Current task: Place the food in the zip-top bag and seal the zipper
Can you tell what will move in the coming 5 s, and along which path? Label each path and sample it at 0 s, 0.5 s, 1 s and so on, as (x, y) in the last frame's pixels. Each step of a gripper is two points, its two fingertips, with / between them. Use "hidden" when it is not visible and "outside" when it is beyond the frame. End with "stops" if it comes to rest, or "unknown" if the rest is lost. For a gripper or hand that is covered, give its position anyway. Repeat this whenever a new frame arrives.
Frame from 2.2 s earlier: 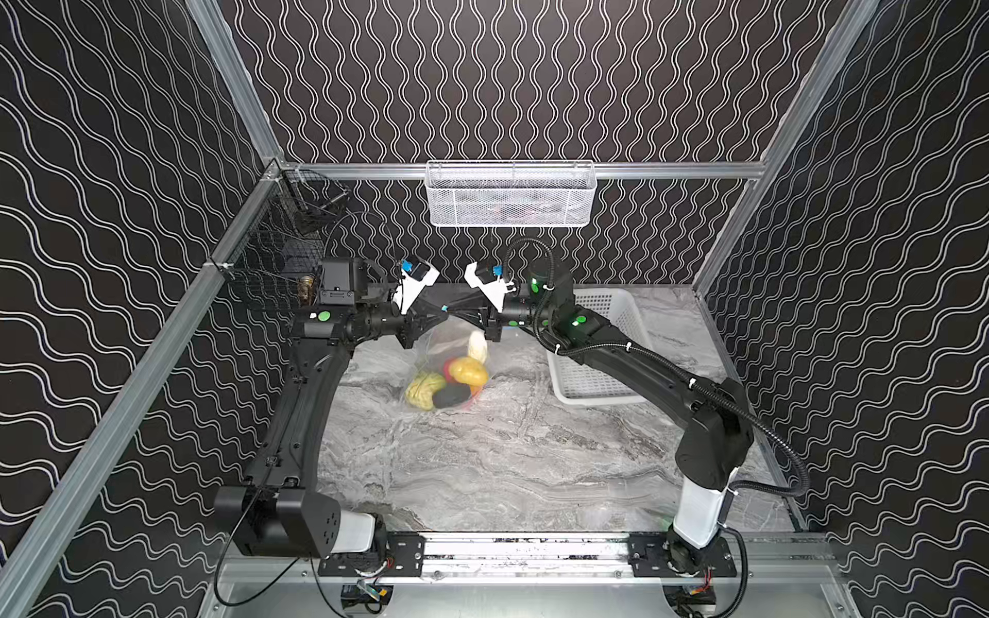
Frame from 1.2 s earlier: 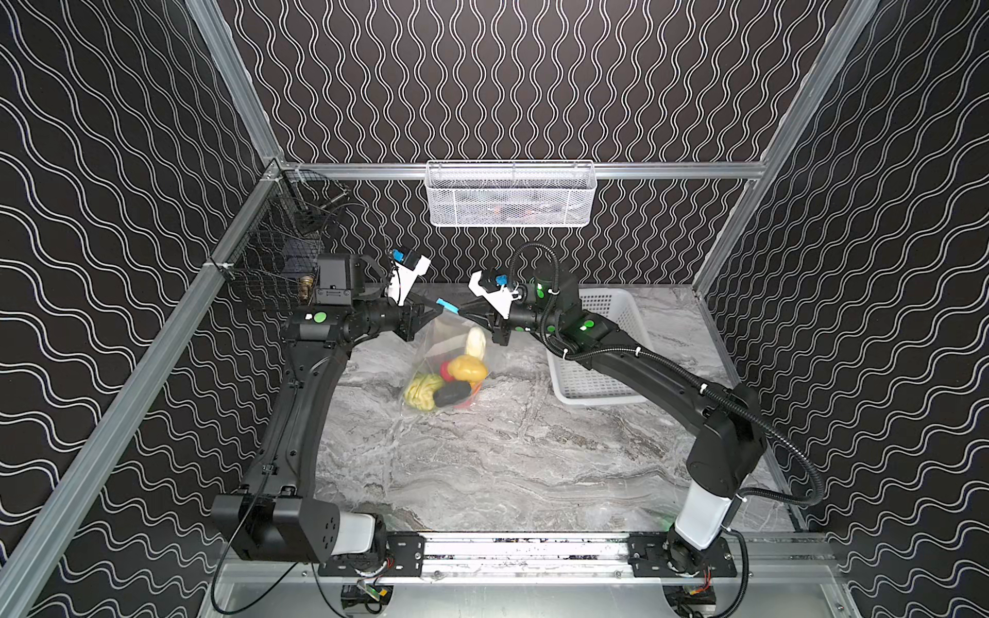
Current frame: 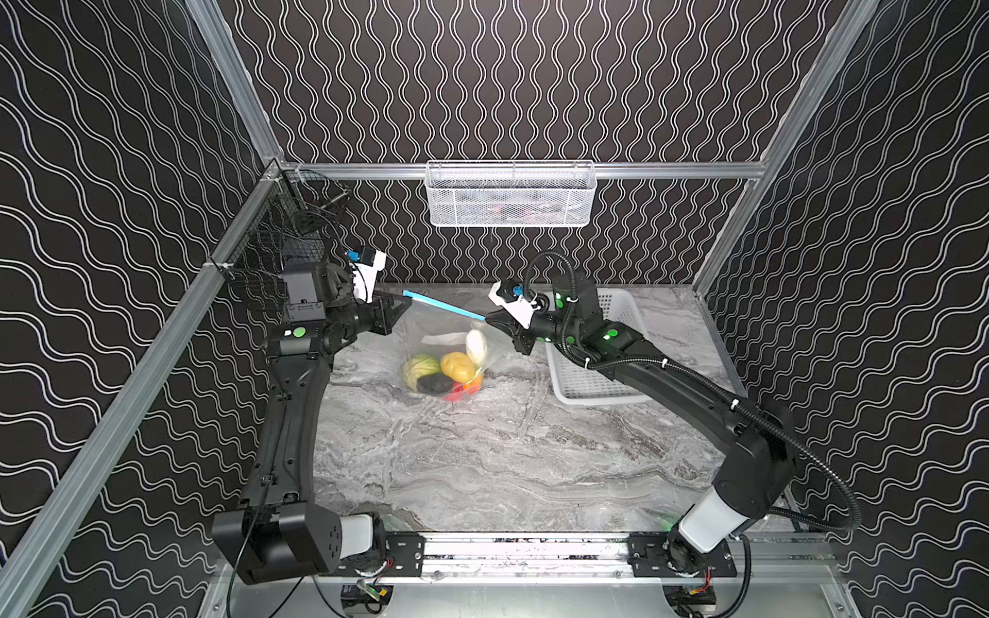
clear zip-top bag of food: (445, 349) (445, 346) (449, 345) (453, 345) (455, 346) (455, 348) (456, 360) (457, 388) (458, 376) (460, 365) (459, 363)
robot's left gripper: (409, 300)/(409, 300) (408, 297)/(408, 297) (408, 295)/(408, 295) (408, 296)/(408, 296) (412, 299)/(412, 299) (410, 293)/(410, 293) (404, 323)/(404, 323) (401, 340)/(401, 340) (417, 322)/(417, 322) (412, 329)/(423, 327) (388, 305)/(421, 302)
robot's right gripper: (488, 319)/(489, 318) (499, 323)/(500, 322) (513, 326)/(514, 325) (520, 327)/(521, 325) (526, 324)/(526, 323) (526, 322)/(527, 321) (518, 349)/(518, 348) (507, 338)/(508, 336) (498, 312)/(499, 311) (488, 314)/(494, 309) (483, 303)/(507, 287)

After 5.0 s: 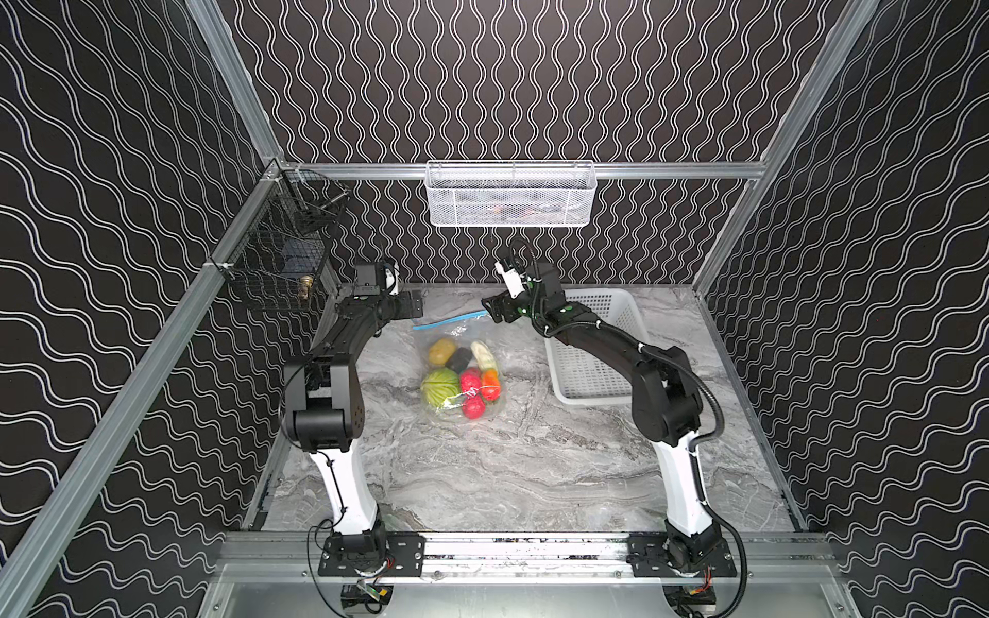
robot's left gripper: (388, 305)/(421, 302) (371, 305)/(407, 303) (355, 328)/(393, 324) (369, 361)/(404, 359) (376, 379)/(410, 379) (383, 371)/(418, 373) stops
robot's right gripper: (483, 303)/(507, 287) (503, 297)/(532, 283) (547, 312)/(582, 301) (597, 336)/(637, 334) (637, 354)/(678, 363) (659, 363)/(700, 378) (665, 370)/(706, 386) (653, 371)/(695, 381) (649, 359)/(687, 365) stops

